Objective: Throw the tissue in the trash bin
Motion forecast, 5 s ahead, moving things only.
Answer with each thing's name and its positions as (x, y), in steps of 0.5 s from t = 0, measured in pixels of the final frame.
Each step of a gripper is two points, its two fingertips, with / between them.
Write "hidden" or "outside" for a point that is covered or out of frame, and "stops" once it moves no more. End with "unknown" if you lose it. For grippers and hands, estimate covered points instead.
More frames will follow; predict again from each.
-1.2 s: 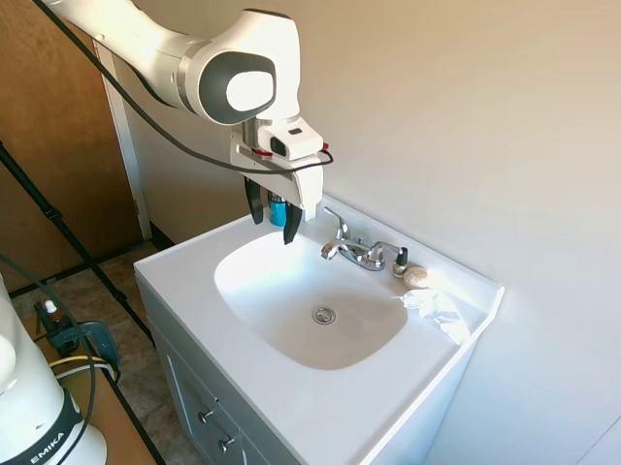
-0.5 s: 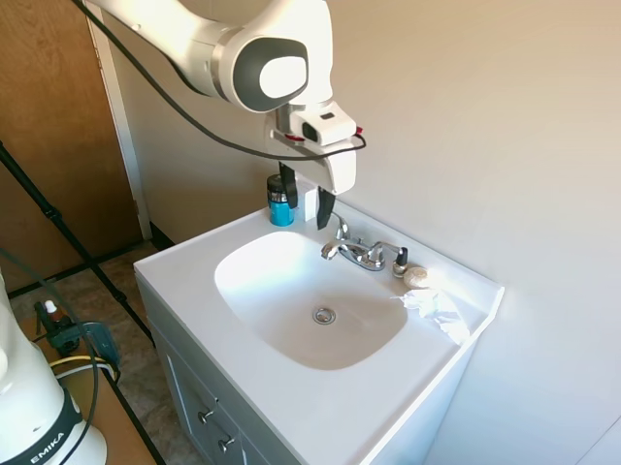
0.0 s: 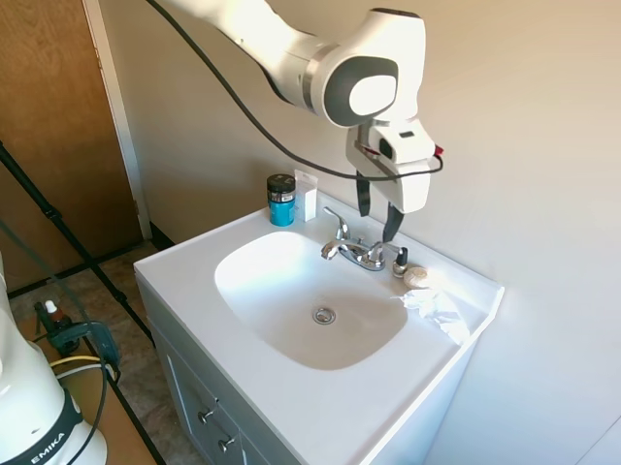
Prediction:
crumpled white tissue: (436, 312) (436, 312) (436, 312) (436, 312) (436, 313) (434, 311) (432, 308) (431, 303) (431, 258) (396, 203) (291, 146)
gripper: (390, 239)/(369, 215) (438, 278)/(420, 249) (444, 303)/(428, 274) (446, 310)/(431, 282) (446, 315)/(432, 287) (444, 316)/(431, 287) (440, 308)/(432, 291) (438, 299)/(435, 293) (451, 262)/(451, 262) (402, 188)/(402, 188) (301, 131)/(301, 131)

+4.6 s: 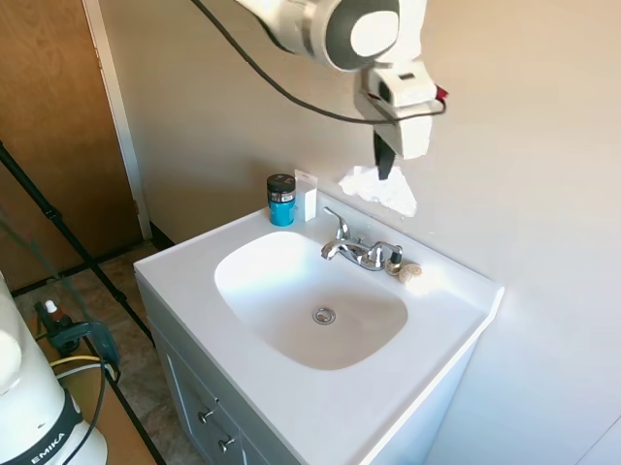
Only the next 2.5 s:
crumpled white tissue: (380, 189) (274, 139) (228, 140) (213, 173) (207, 187) hidden
gripper: (382, 174)/(382, 174) (280, 128)/(280, 128) (230, 131)/(230, 131) (211, 169)/(211, 169) (209, 180)/(209, 180) (210, 180)/(205, 179)

